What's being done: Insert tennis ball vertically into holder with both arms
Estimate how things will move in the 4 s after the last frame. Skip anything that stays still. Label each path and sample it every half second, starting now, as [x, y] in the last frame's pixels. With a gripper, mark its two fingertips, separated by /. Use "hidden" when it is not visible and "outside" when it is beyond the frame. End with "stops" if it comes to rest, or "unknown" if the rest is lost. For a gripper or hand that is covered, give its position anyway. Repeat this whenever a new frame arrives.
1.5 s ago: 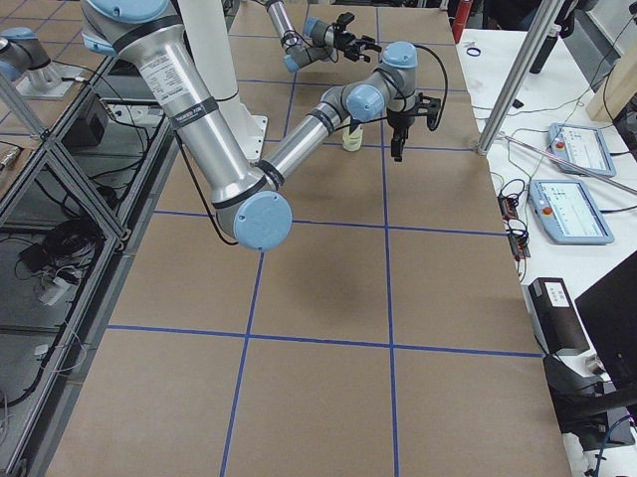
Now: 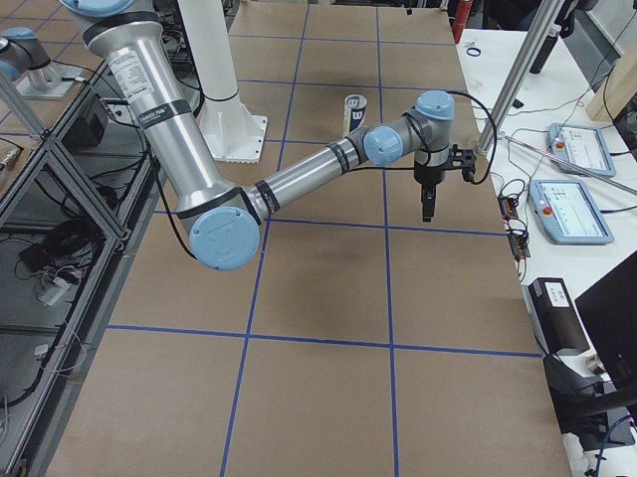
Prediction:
robot's left gripper: [409, 7]/[409, 17] [395, 6]/[397, 15] [386, 2]/[390, 7] outside/[382, 5] outside/[373, 5] outside/[366, 7] stops
robot's right gripper: [426, 198]/[427, 220] [419, 214]/[420, 239] [407, 245]/[410, 275] [400, 261]/[403, 293] [398, 264]/[401, 296] [397, 265]/[400, 298] stops

